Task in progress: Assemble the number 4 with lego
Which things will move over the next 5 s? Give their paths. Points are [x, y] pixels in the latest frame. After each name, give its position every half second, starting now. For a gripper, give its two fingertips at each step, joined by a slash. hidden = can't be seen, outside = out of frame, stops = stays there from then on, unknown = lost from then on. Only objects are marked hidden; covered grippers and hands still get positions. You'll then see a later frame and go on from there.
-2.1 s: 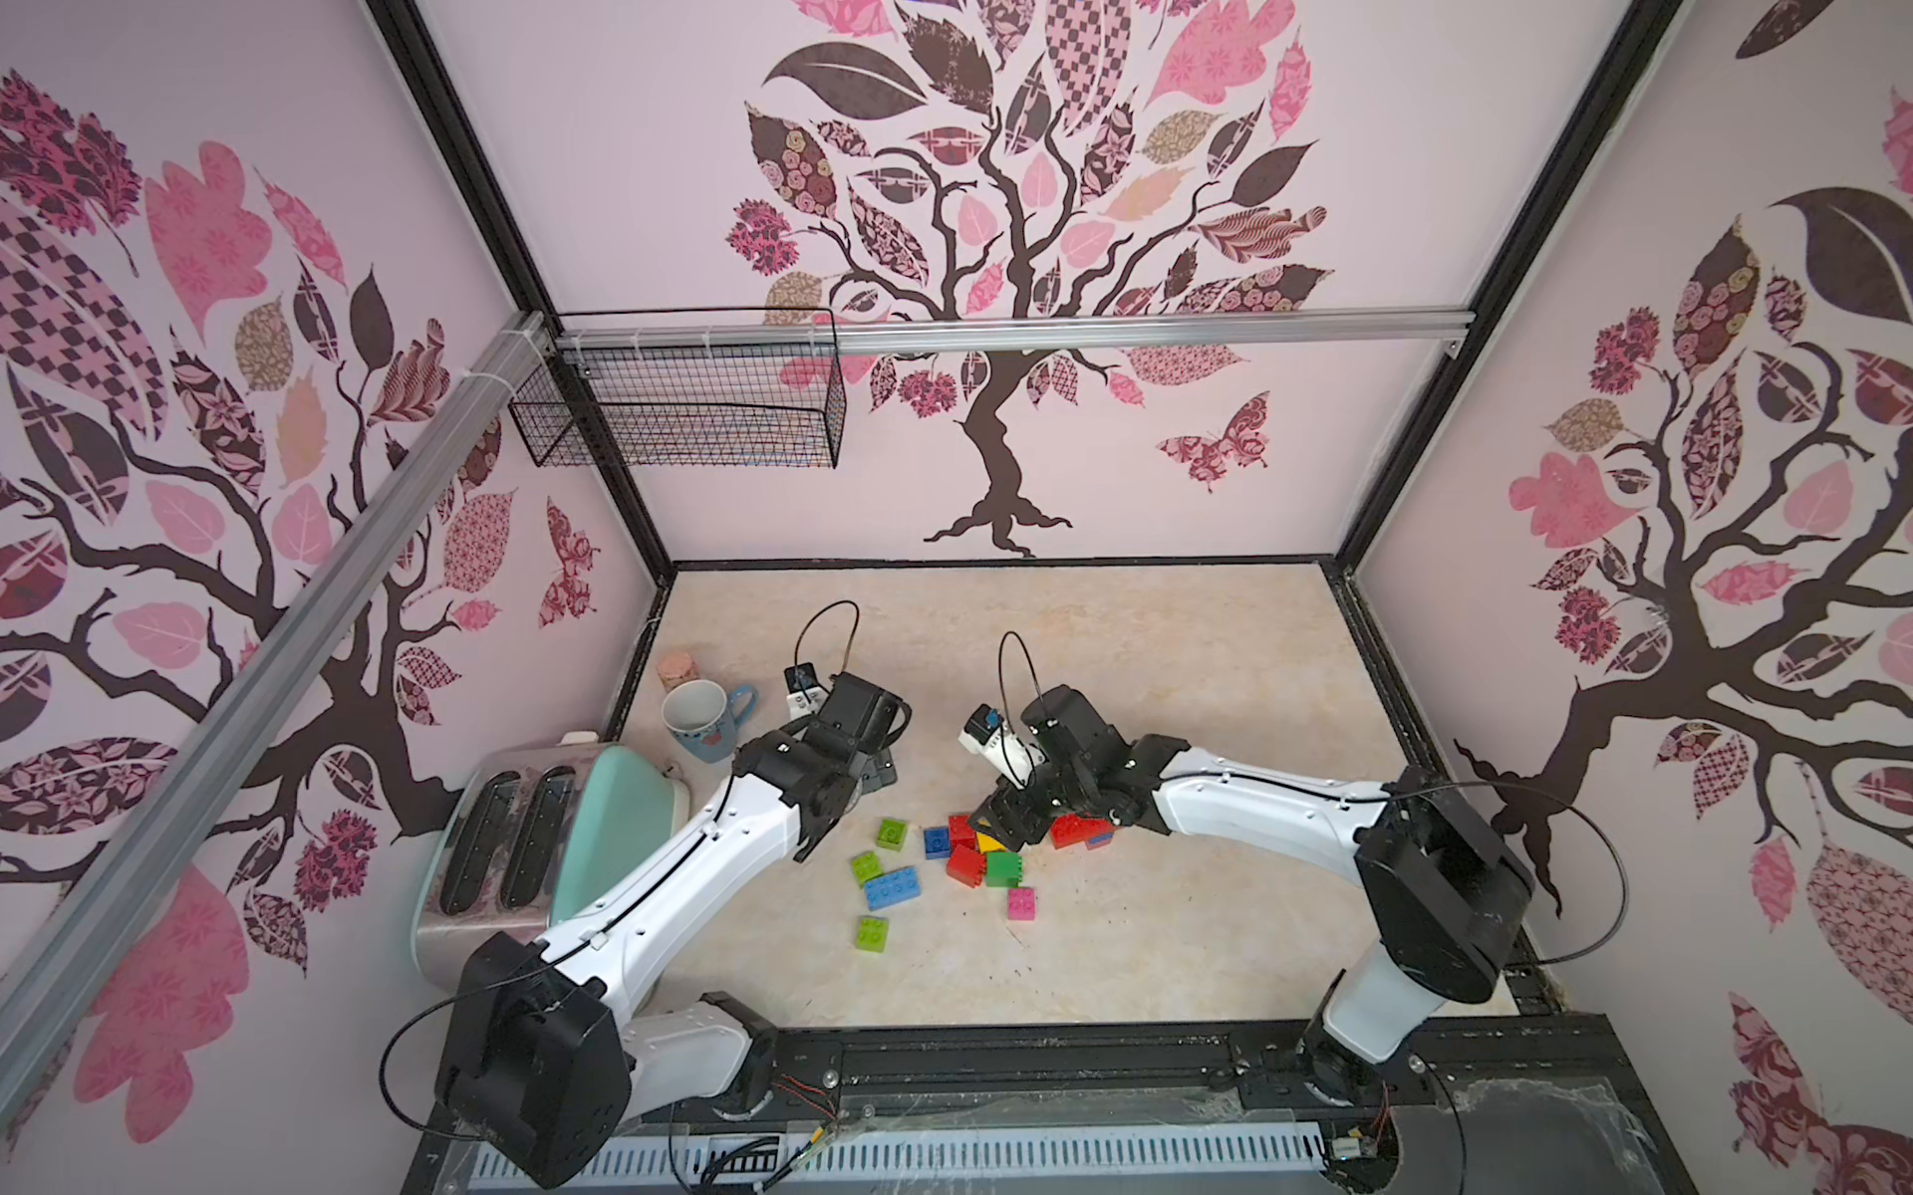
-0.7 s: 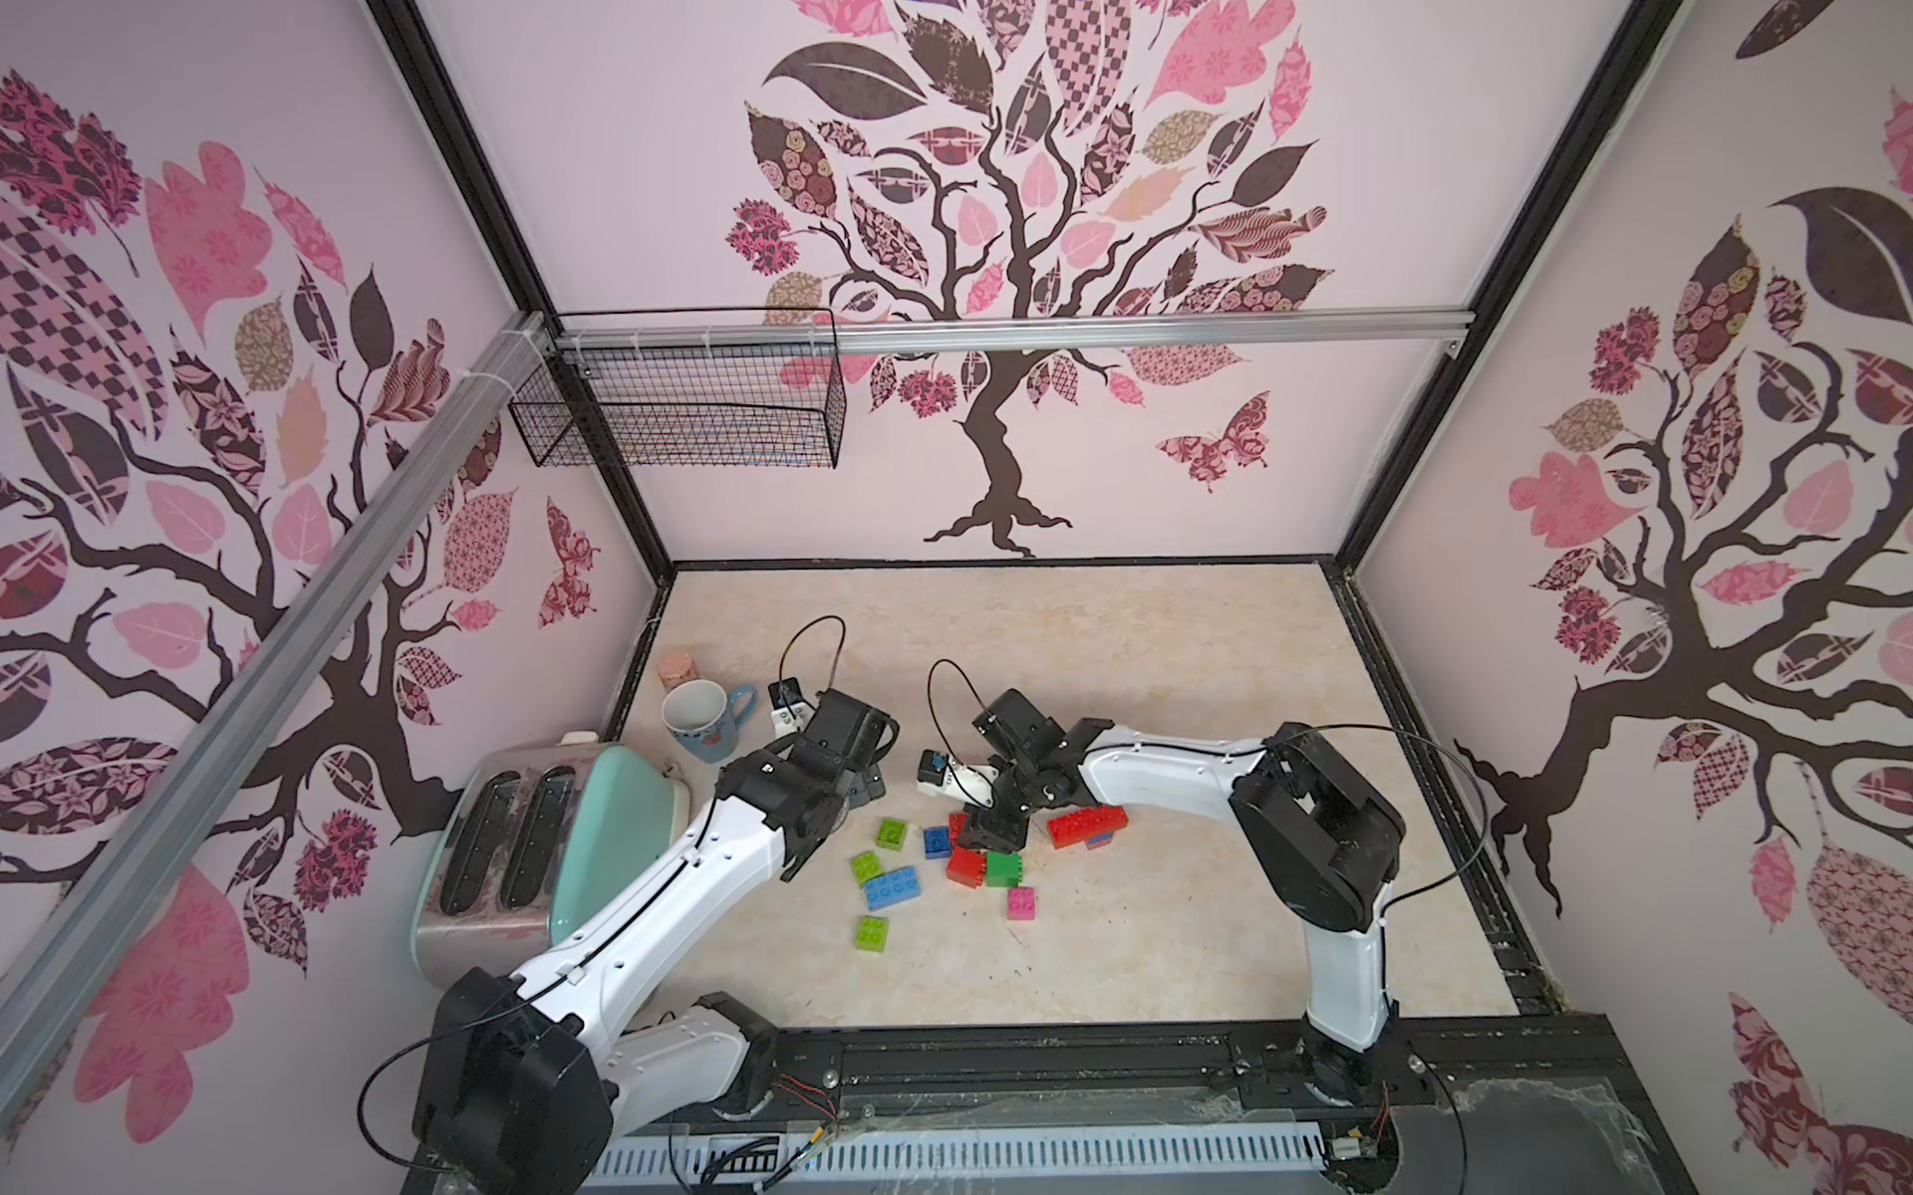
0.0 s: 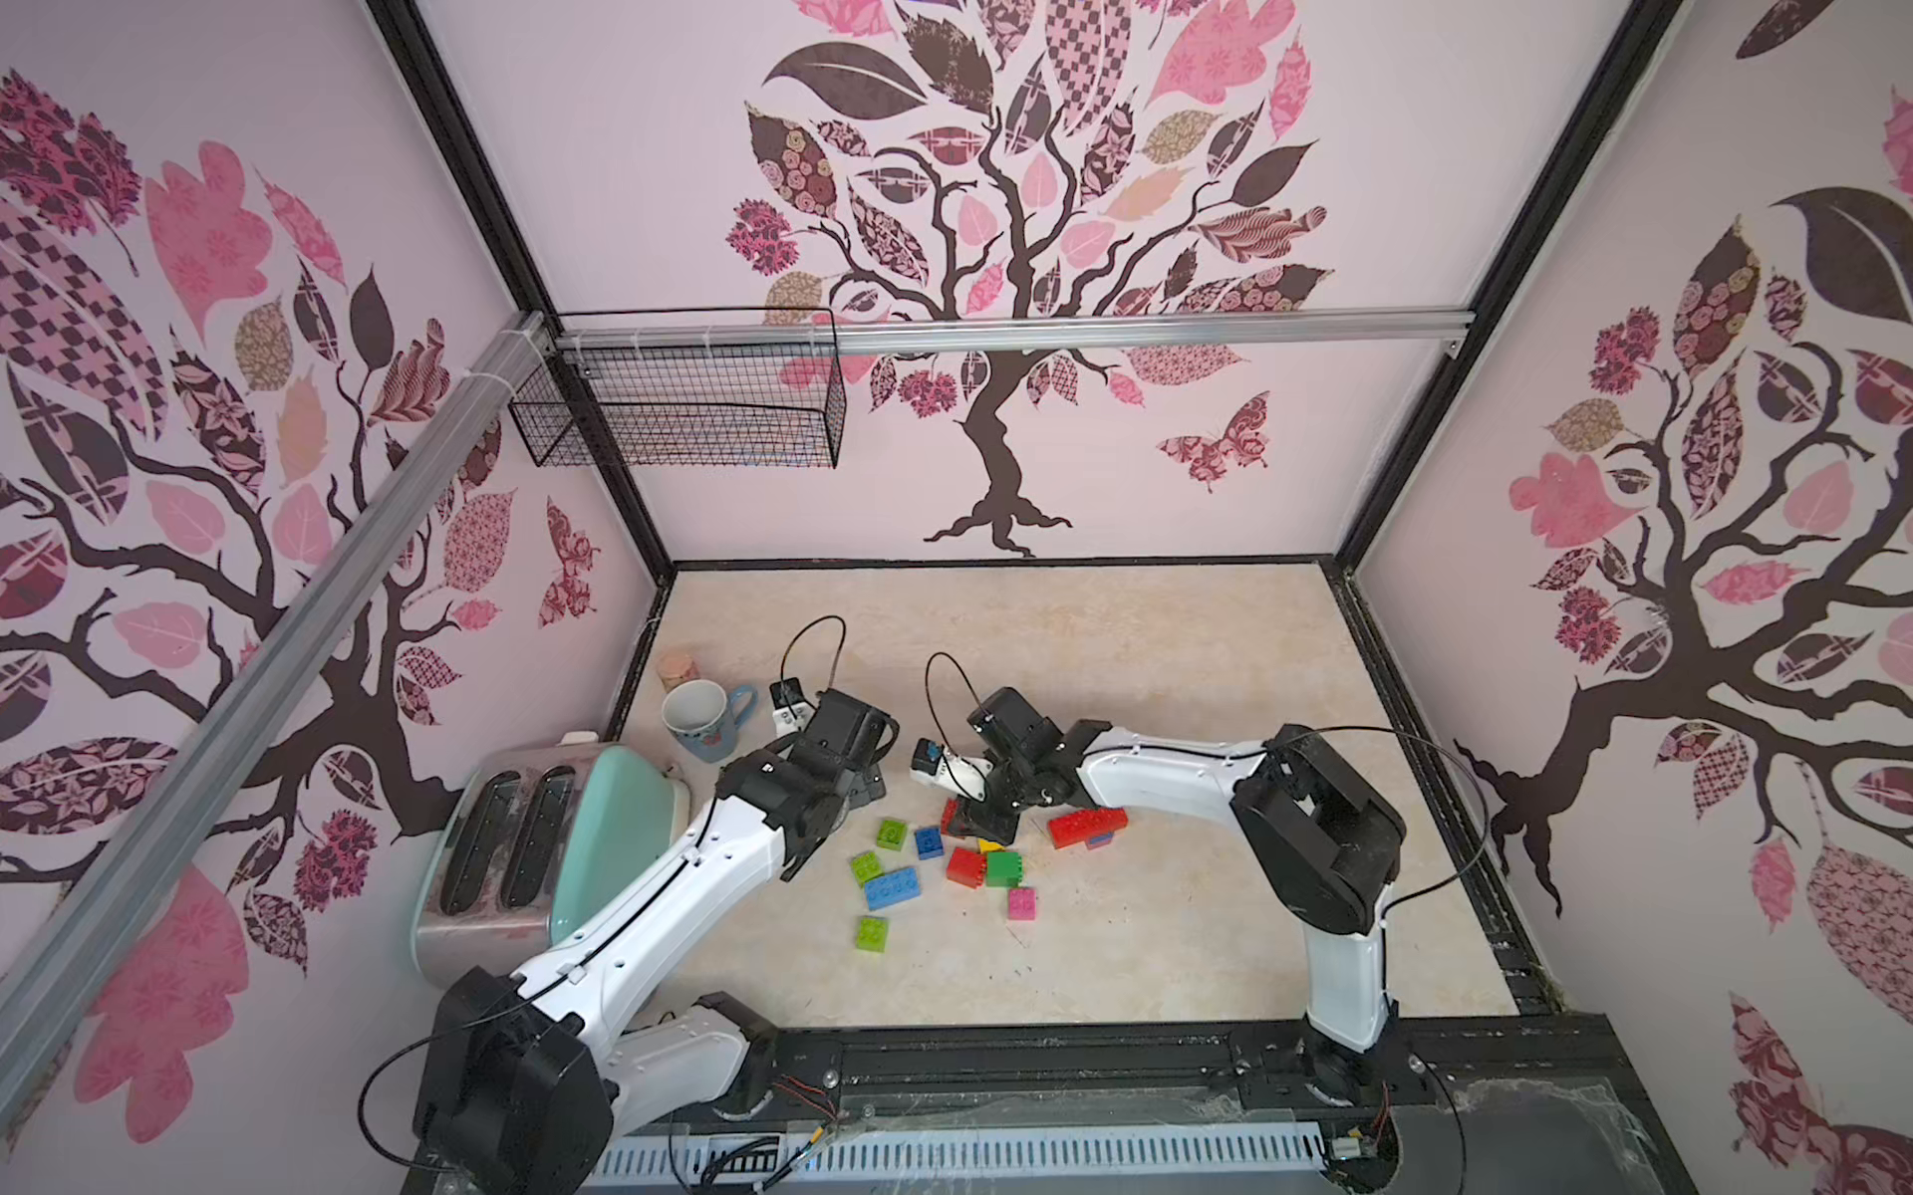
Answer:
small red brick: [956, 816] [1022, 753] [1124, 768] hidden hidden hidden hidden hidden hidden hidden hidden
robot's left gripper: [776, 789]/[852, 765] [820, 775]/[894, 757] [885, 780]/[954, 770] [914, 796]/[984, 792] [915, 800]/[985, 796] [917, 799]/[986, 796] [917, 801]/[986, 798] [926, 802]/[995, 801] [956, 816]/[1023, 824] [944, 811]/[1011, 820] [935, 807]/[1003, 816]
robot's right gripper: [949, 831]/[955, 809] [1009, 760]/[1028, 743] [1108, 769]/[1133, 765] [1108, 791]/[1133, 789] [1093, 800]/[1118, 796] [1089, 807]/[1113, 802] stops

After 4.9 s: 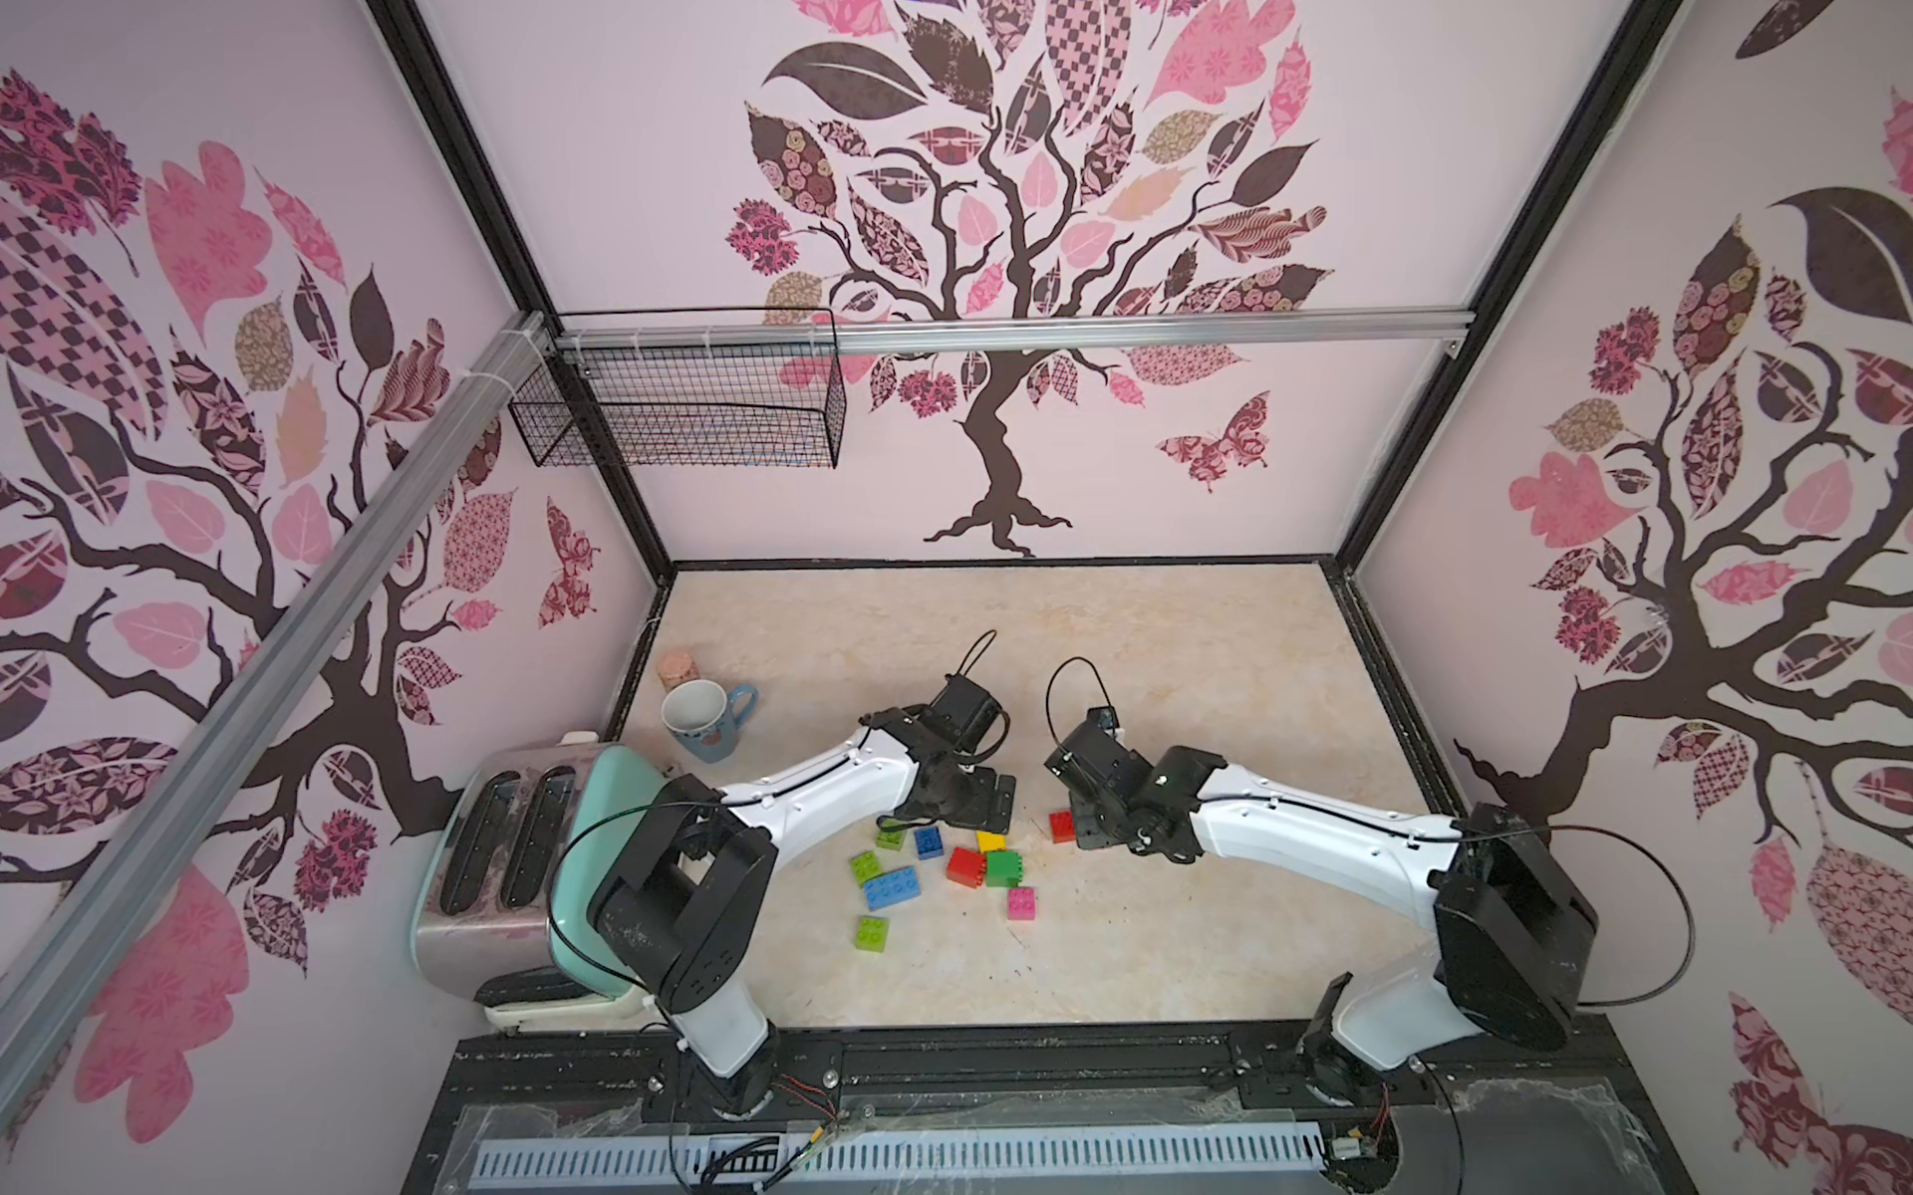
robot's left gripper: [936, 807]/[1004, 816] [926, 791]/[996, 798] [842, 769]/[915, 755] [830, 785]/[904, 769] [831, 786]/[904, 770] [831, 789]/[905, 773] [830, 792]/[904, 776] [843, 797]/[917, 786] [910, 790]/[981, 789] [929, 800]/[999, 799] [929, 801]/[999, 800]
robot's right gripper: [1089, 812]/[1118, 808] [1074, 797]/[1134, 787] [1016, 894]/[1046, 853] [1014, 926]/[1034, 876] [1009, 922]/[1022, 881] [1008, 921]/[1018, 887] [1011, 920]/[1019, 893] [1019, 863]/[1032, 840] [1103, 777]/[1127, 770] [1101, 787]/[1126, 782] [1096, 799]/[1121, 794]

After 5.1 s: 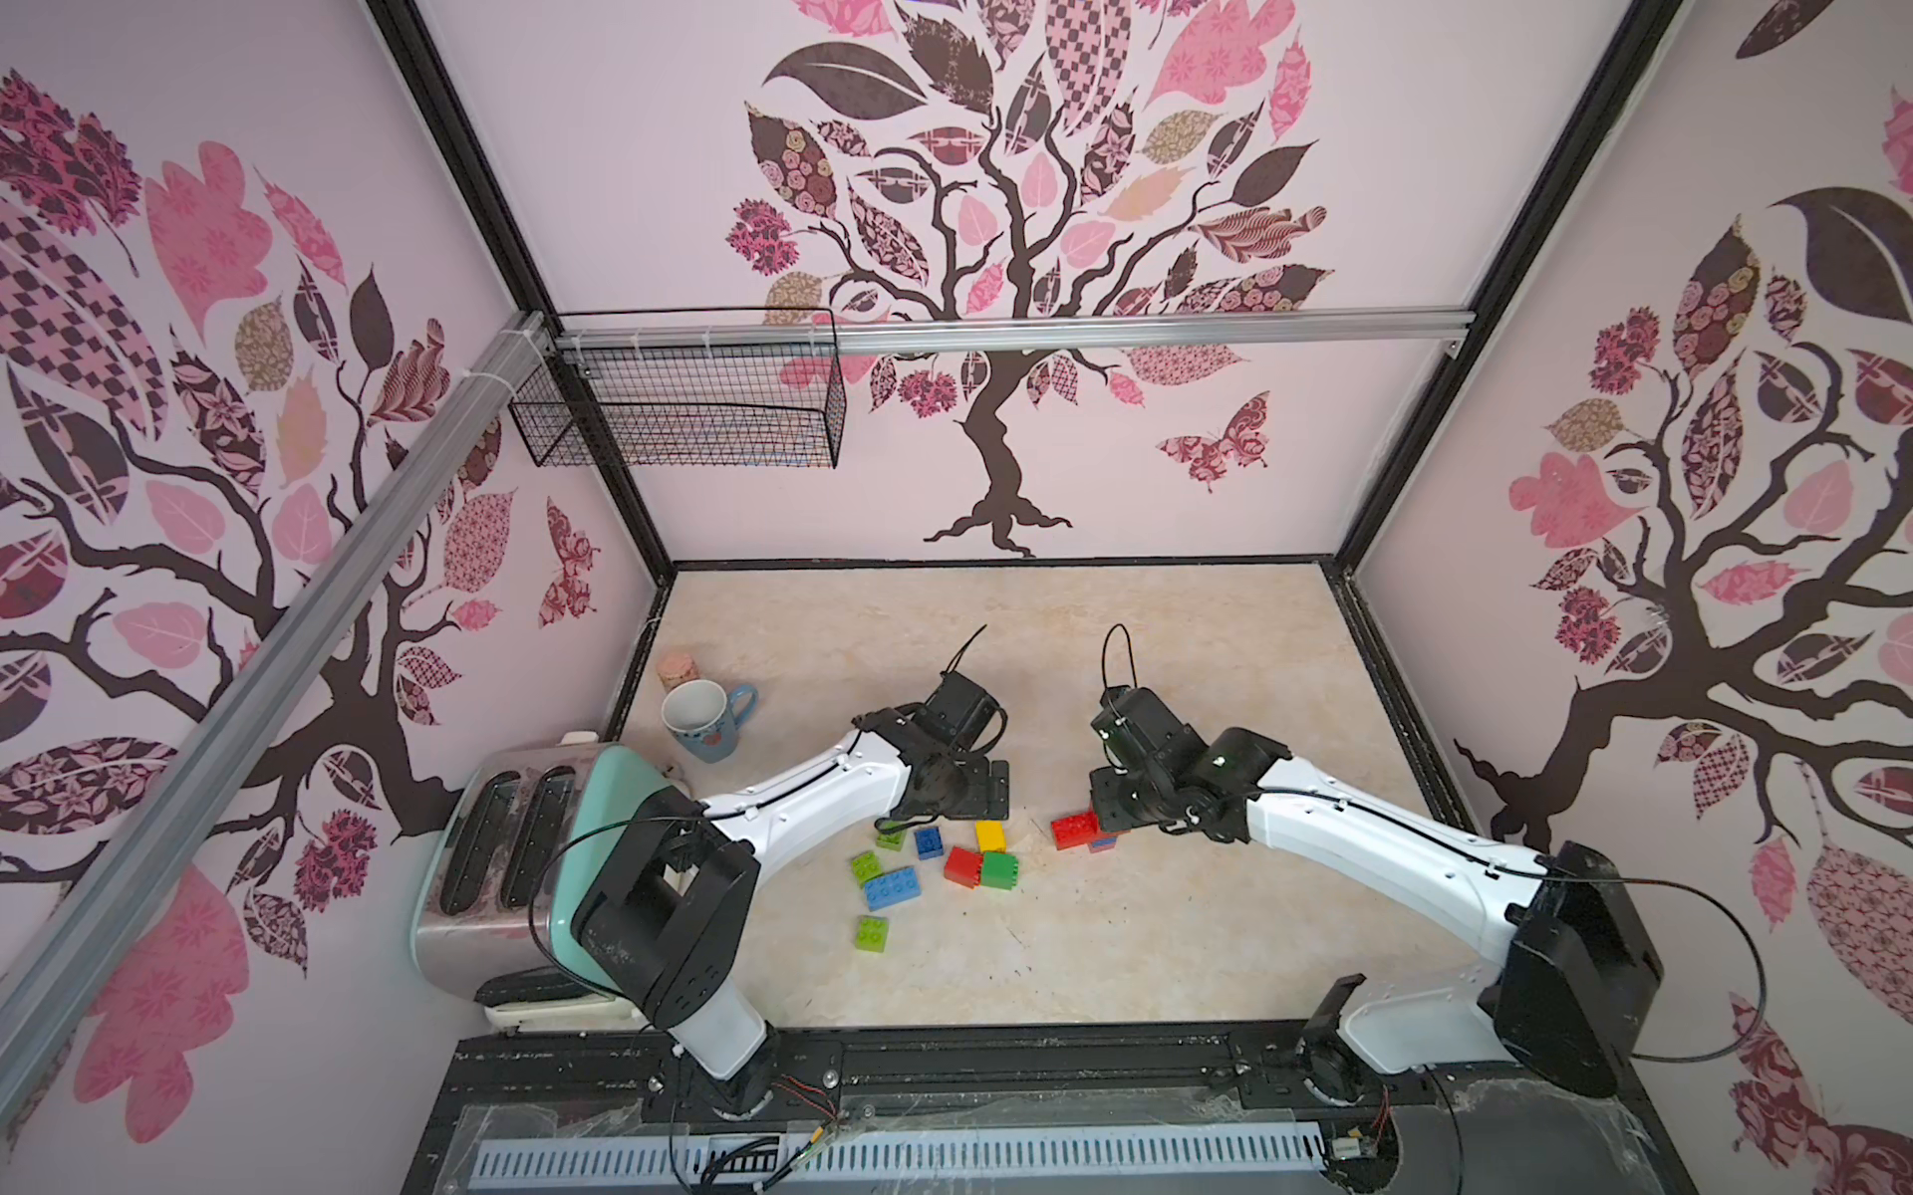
dark green brick: [998, 872] [998, 872] [998, 872] [998, 872] [998, 872] [998, 872] [1001, 873] [1026, 872] [1016, 845] [1003, 822] [1003, 794]
robot's left gripper: [929, 801]/[999, 801] [924, 803]/[994, 805] [922, 799]/[992, 804] [912, 794]/[983, 800] [849, 780]/[924, 769] [836, 794]/[911, 780] [834, 799]/[908, 785] [848, 797]/[921, 785] [945, 826]/[999, 820] [998, 828]/[1020, 824] [1001, 803]/[1015, 798]
robot's right gripper: [1096, 800]/[1121, 795] [1097, 802]/[1122, 798] [1097, 792]/[1123, 790] [1080, 779]/[1138, 767] [1003, 894]/[1029, 846] [1002, 904]/[1022, 855] [990, 889]/[998, 864] [1022, 888]/[1030, 861] [1014, 857]/[1024, 829] [986, 834]/[996, 805] [978, 830]/[999, 779]

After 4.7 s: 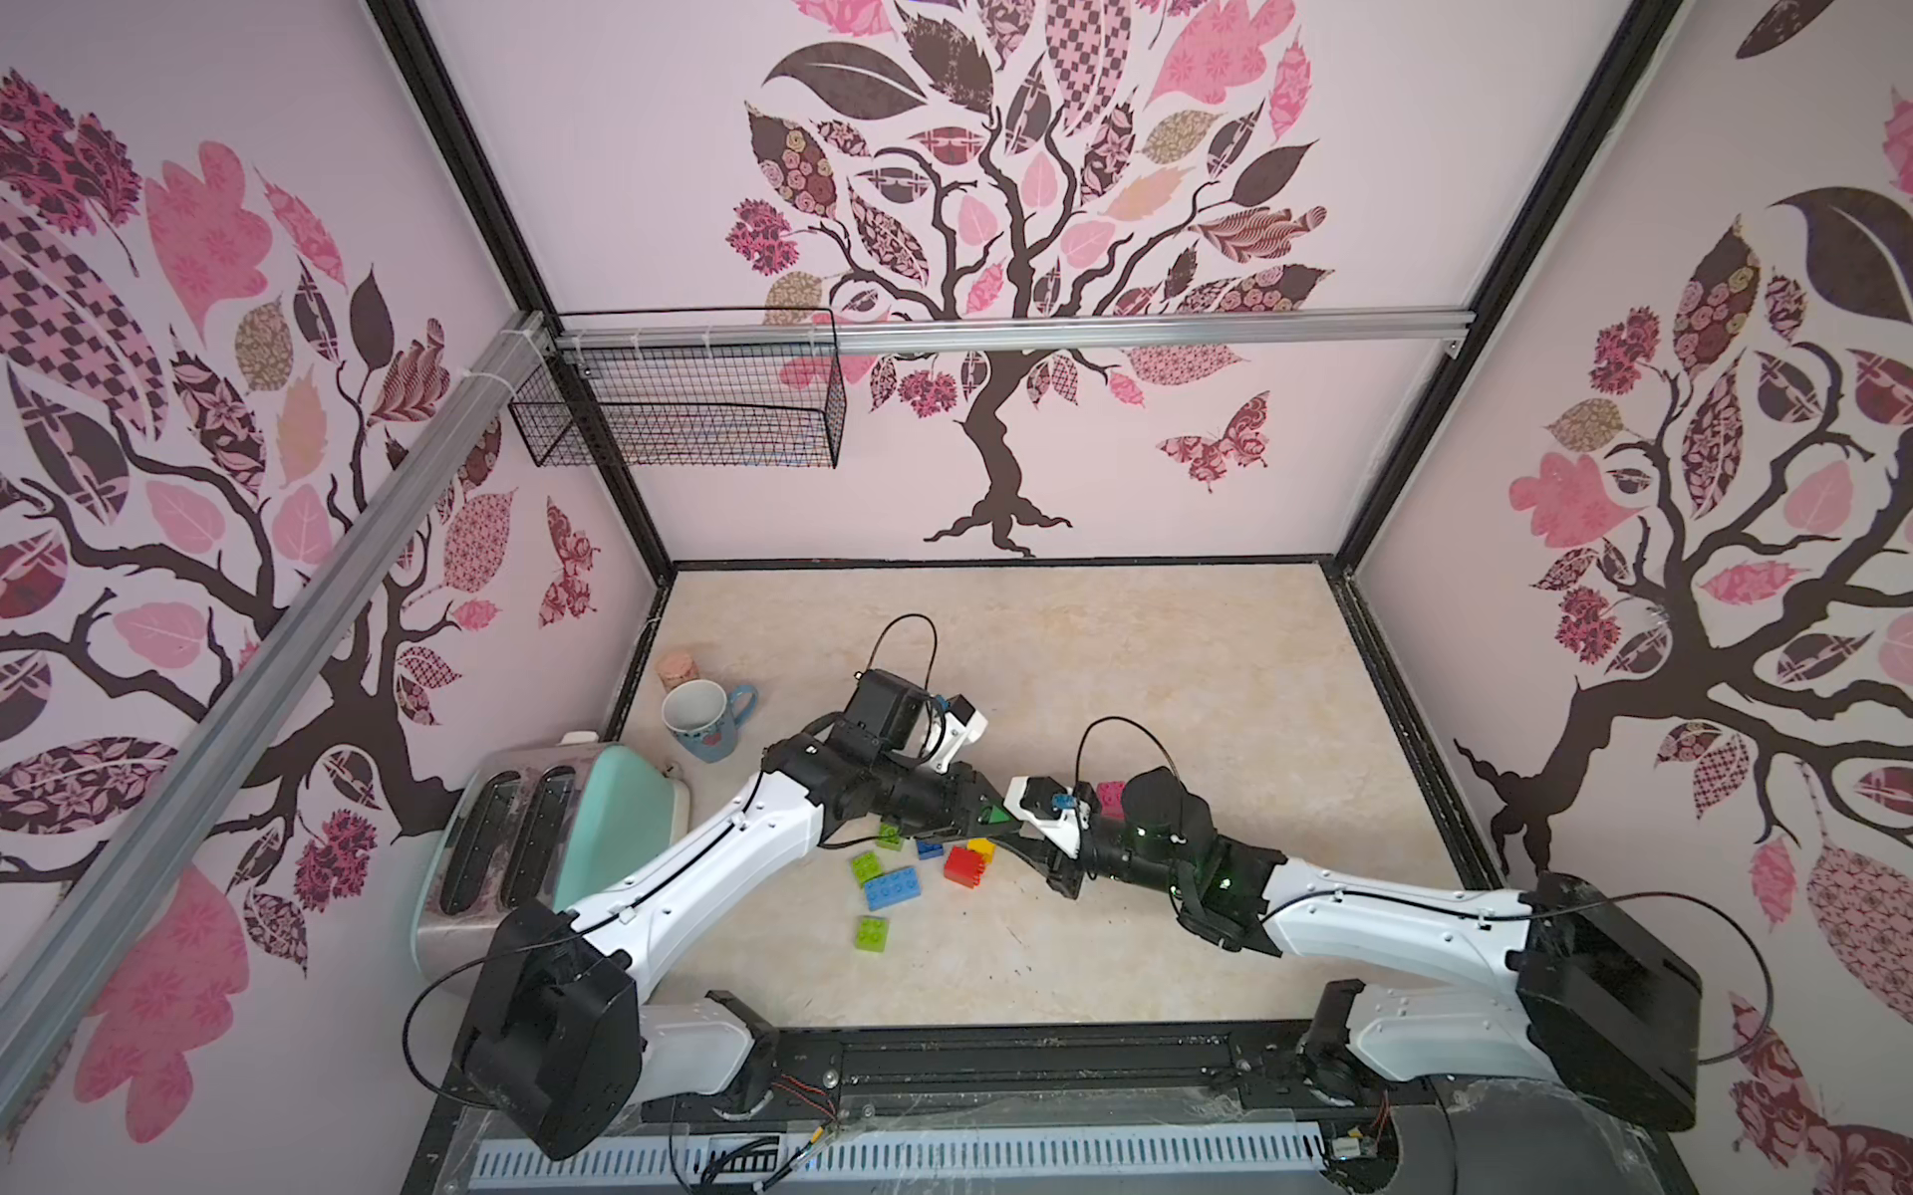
dark green brick: [998, 816] [1007, 779] [1012, 761] [1019, 773] hidden hidden hidden hidden [1055, 890] stops
robot's left gripper: [1001, 828]/[1017, 825] [1010, 782]/[1022, 775] [1019, 762]/[1028, 754] [1009, 776]/[1027, 765] [811, 734]/[888, 716] [740, 753]/[821, 722] [746, 759]/[826, 729] [749, 770]/[828, 738] [780, 785]/[856, 756] [883, 813]/[955, 810] [944, 835]/[1011, 867]
robot's right gripper: [986, 837]/[995, 808] [982, 809]/[1008, 752] [986, 784]/[1008, 735] [998, 784]/[1010, 756] [1014, 839]/[1026, 815] [1055, 879]/[1073, 859] [1052, 907]/[1069, 887] [1042, 916]/[1072, 883] [1025, 867]/[1078, 808] [1126, 775]/[1202, 752] [1192, 779]/[1261, 801]

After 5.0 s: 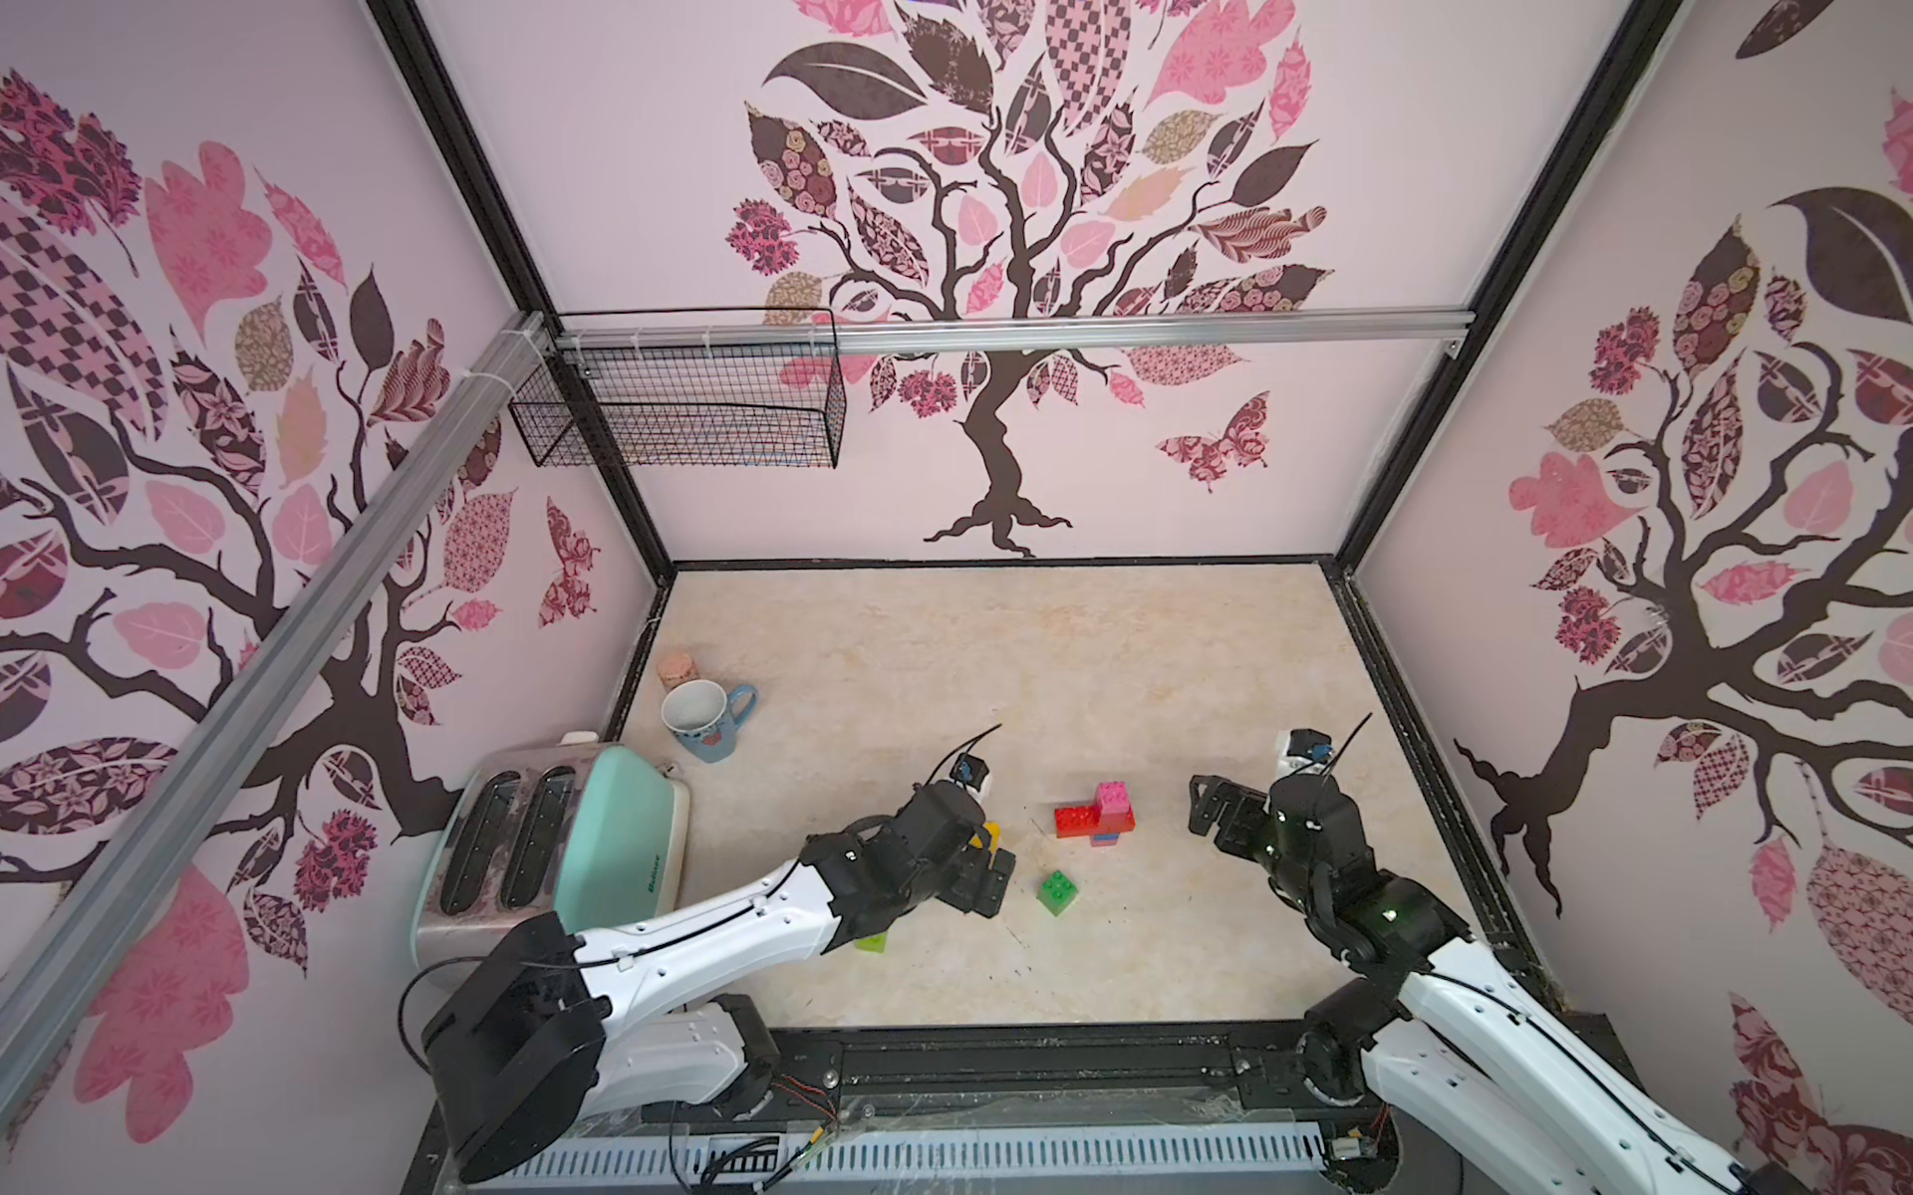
dark green brick: [1055, 890] [1055, 890] [1055, 890] [1055, 890] [1055, 890] [1055, 890] [1052, 884] [1037, 834] [986, 798] [996, 790] [1003, 784]
robot's left gripper: [944, 835]/[1011, 867] [1006, 850]/[1053, 910] [1031, 859]/[1060, 906] [1052, 845]/[1078, 889] [1043, 856]/[1066, 897] [1049, 858]/[1069, 895] [1055, 863]/[1065, 882] [1035, 823]/[1050, 839] [983, 789]/[1002, 800] [980, 772]/[999, 781] [999, 771]/[1018, 780]
robot's right gripper: [1192, 779]/[1261, 801] [1176, 764]/[1240, 787] [1176, 765]/[1240, 788] [1174, 766]/[1238, 788] [1172, 766]/[1235, 789] [1171, 767]/[1234, 789] [1168, 766]/[1231, 789] [1109, 791]/[1164, 797] [1095, 793]/[1151, 791] [1094, 808]/[1144, 797] [1095, 806]/[1118, 796]

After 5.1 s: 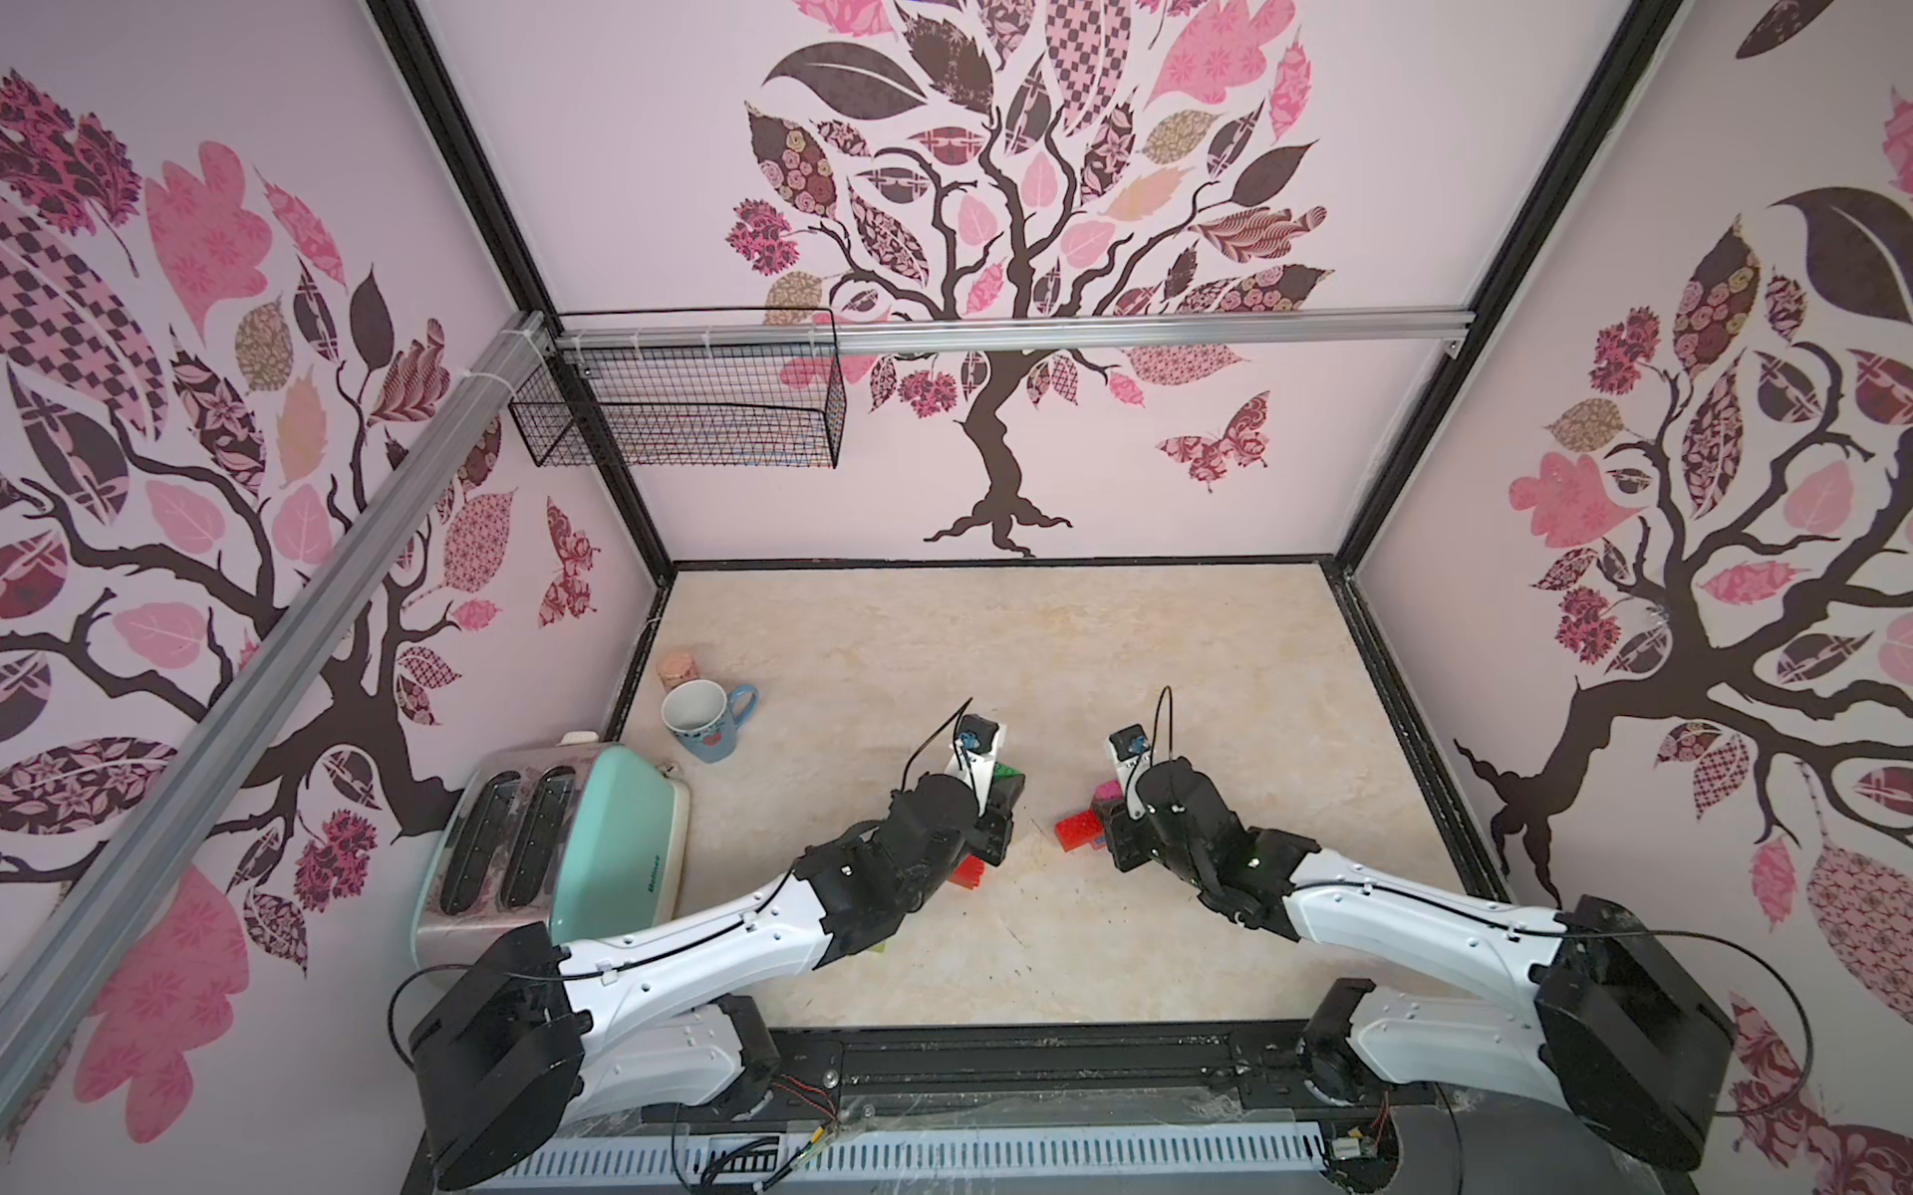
dark green brick: [1004, 783] [1013, 771] [1005, 771] [1021, 778] [1036, 795] stops
robot's left gripper: [998, 770]/[1018, 778] [1006, 758]/[1025, 769] [1001, 757]/[1020, 767] [1014, 765]/[1032, 776] [1045, 796]/[1057, 812] stops

